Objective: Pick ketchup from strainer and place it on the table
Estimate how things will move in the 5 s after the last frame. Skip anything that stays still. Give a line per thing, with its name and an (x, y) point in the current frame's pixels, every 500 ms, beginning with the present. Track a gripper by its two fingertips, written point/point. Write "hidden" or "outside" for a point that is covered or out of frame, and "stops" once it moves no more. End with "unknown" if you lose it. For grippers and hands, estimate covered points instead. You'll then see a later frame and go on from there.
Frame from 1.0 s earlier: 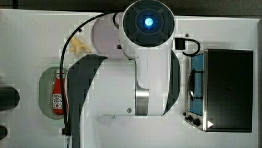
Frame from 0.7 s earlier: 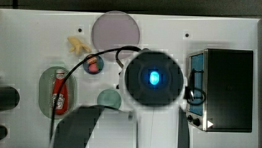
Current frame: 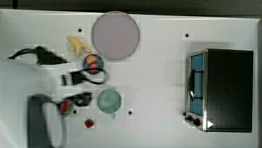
red ketchup bottle: (60, 92) (60, 92) (60, 92) (60, 92) (60, 92) (60, 92) (60, 91) (51, 89) (39, 84) (66, 66) (124, 47)
gripper: (84, 96)/(59, 82) (44, 111)/(20, 106) (41, 112)/(19, 111) (61, 109)/(41, 109) (62, 106)/(44, 108) (68, 104)/(51, 103) (65, 102)/(52, 102) (59, 103)/(46, 101) (37, 100)/(23, 96) (63, 82)/(48, 77) (128, 64)/(114, 57)

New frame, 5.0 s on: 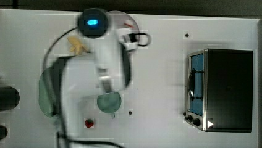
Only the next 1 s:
red ketchup bottle: (123, 46) (133, 57) (144, 68)
gripper: (123, 64)/(109, 57) (162, 69)/(149, 61) (149, 83)/(137, 77)

